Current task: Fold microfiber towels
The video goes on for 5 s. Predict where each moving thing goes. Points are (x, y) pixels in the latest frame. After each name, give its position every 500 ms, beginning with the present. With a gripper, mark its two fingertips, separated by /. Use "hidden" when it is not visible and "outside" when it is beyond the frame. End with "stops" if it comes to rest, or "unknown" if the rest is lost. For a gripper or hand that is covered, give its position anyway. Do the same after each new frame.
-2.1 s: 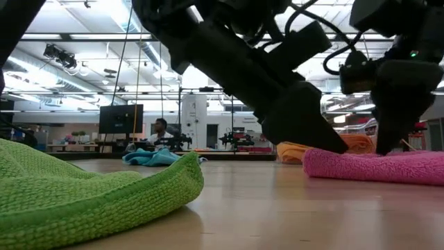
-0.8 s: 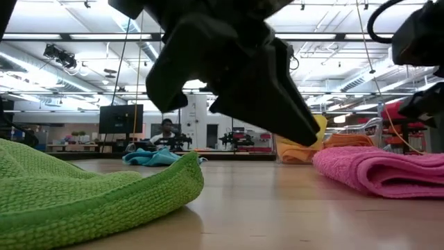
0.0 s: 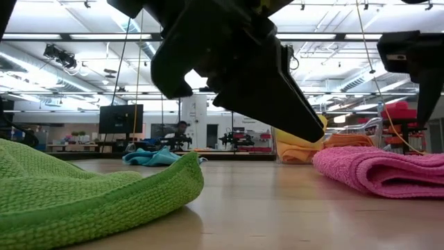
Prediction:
pink towel: (384, 172) (384, 172) (381, 171) (377, 145) (372, 113) (367, 81) (322, 62) (316, 76) (324, 87) (332, 95) (341, 102)
robot's left gripper: (320, 130)/(319, 137) (316, 133)/(320, 136) (316, 133)/(321, 136) (317, 132)/(321, 134) (314, 123)/(318, 123) (314, 123)/(318, 122) (323, 117)/(327, 118) (318, 122)/(319, 127) (307, 116)/(305, 122) (268, 141)/(267, 142) (230, 144)/(230, 145)
robot's right gripper: outside/(424, 125) outside/(406, 142) (429, 187)/(381, 157) (424, 187)/(416, 183) (393, 127)/(391, 126) (368, 80)/(367, 79) (323, 42)/(323, 41) (317, 68)/(316, 68) (337, 91)/(338, 91) (341, 87)/(341, 87) (342, 94)/(343, 94)

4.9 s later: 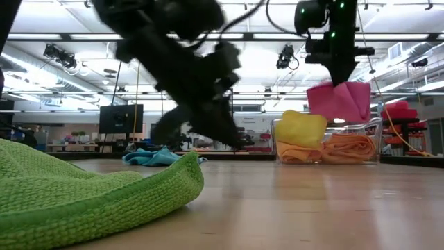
pink towel: (339, 101) (347, 106) (355, 111) (356, 117) (351, 124) (348, 127) (348, 127) (347, 135) (352, 135) (357, 133) (357, 133)
clear plastic bin: (327, 142) (327, 142) (327, 142) (327, 142) (327, 142) (327, 142) (327, 142) (328, 142) (333, 141) (337, 141) (337, 141)
robot's left gripper: (244, 147)/(244, 148) (200, 116)/(199, 117) (176, 113)/(173, 115) (164, 111)/(162, 111) (163, 116)/(162, 116) (160, 120)/(158, 121) (163, 117)/(160, 118) (174, 119)/(173, 119) (174, 119)/(173, 119) (188, 118)/(187, 119) (185, 123)/(184, 124)
robot's right gripper: (340, 90)/(340, 90) (352, 100)/(354, 99) (356, 100)/(357, 100) (357, 113)/(358, 113) (338, 124)/(340, 124) (322, 129)/(334, 128) (332, 120)/(339, 119) (340, 148)/(341, 145) (333, 123)/(336, 121) (287, 104)/(295, 103) (240, 71)/(244, 76)

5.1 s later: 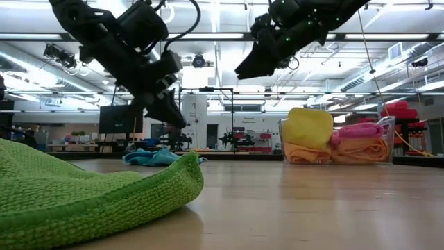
blue towel: (160, 158) (160, 158) (160, 158) (160, 158) (160, 158) (160, 158) (159, 157) (158, 157) (148, 156) (130, 156) (129, 143)
robot's left gripper: (184, 126)/(184, 127) (179, 130)/(179, 130) (160, 143)/(161, 142) (133, 144)/(137, 143) (133, 146)/(132, 147) (152, 147)/(152, 149) (151, 154)/(151, 156) (151, 151)/(151, 151) (119, 154)/(119, 154) (82, 137)/(82, 137) (127, 103)/(127, 103)
robot's right gripper: (237, 72)/(239, 78) (226, 60)/(227, 70) (240, 69)/(237, 79) (251, 80)/(245, 87) (250, 83)/(245, 89) (252, 90)/(247, 95) (253, 93)/(248, 99) stops

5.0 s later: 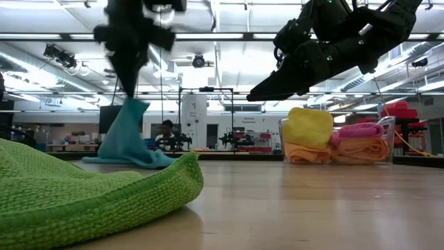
blue towel: (129, 143) (160, 128) (161, 135) (174, 139) (179, 152) (176, 163) (176, 163) (176, 163) (176, 163) (175, 163) (174, 157)
robot's left gripper: (127, 103)/(127, 103) (167, 51)/(167, 51) (169, 61)/(168, 60) (167, 106)/(166, 105) (252, 72)/(252, 70) (201, 114)/(198, 112) (156, 145)/(155, 145) (143, 145)/(141, 146) (141, 150)/(132, 154) (131, 154)/(129, 155) (108, 119)/(107, 119)
robot's right gripper: (252, 94)/(248, 99) (256, 99)/(248, 105) (234, 143)/(232, 141) (240, 162)/(240, 155) (250, 158)/(257, 150) (246, 151)/(252, 143) (249, 127)/(247, 126) (252, 112)/(243, 117) (248, 132)/(242, 133) (245, 132)/(239, 131) (239, 137)/(238, 135)

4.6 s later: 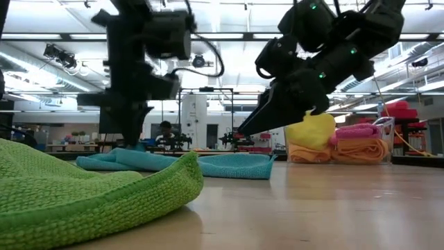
blue towel: (175, 162) (174, 156) (177, 154) (191, 167) (191, 171) (193, 173) (196, 172) (198, 170) (206, 166) (206, 170) (205, 171)
robot's left gripper: (133, 149)/(132, 149) (96, 116)/(94, 115) (48, 107)/(45, 106) (71, 108)/(48, 95) (104, 123)/(85, 117) (104, 184)/(86, 187) (102, 185)/(88, 187) (104, 183)/(93, 184) (100, 185)/(90, 185) (81, 189)/(71, 190) (87, 188)/(71, 189)
robot's right gripper: (243, 133)/(239, 132) (240, 138)/(238, 135) (241, 141)/(239, 137) (277, 139)/(255, 144) (261, 152)/(250, 146) (226, 127)/(225, 123) (216, 156)/(216, 149) (224, 157)/(230, 148) (237, 131)/(242, 123) (252, 138)/(254, 136) (270, 138)/(255, 145)

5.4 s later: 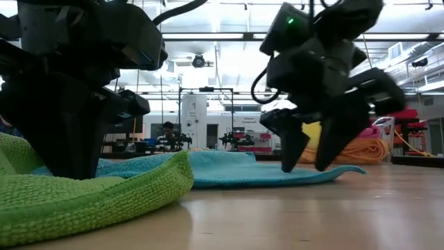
blue towel: (205, 171) (210, 173) (207, 174) (204, 175) (210, 173) (221, 171) (225, 169) (223, 156) (227, 125) (240, 121) (246, 141)
robot's left gripper: (80, 189)/(68, 191) (79, 190)/(68, 191) (81, 189)/(72, 190) (96, 153)/(90, 152) (104, 145)/(67, 145) (107, 180)/(57, 191) (96, 185)/(75, 191) (81, 153)/(69, 154) (104, 80)/(102, 79) outside (132, 107)/(131, 108)
robot's right gripper: (318, 167)/(287, 171) (361, 161)/(316, 160) (375, 184)/(329, 168) (365, 185)/(351, 181) (370, 180)/(367, 180) (353, 151)/(351, 151) (353, 151)/(351, 151) (352, 150)/(350, 149) (390, 126)/(387, 126) outside (357, 115)/(355, 116)

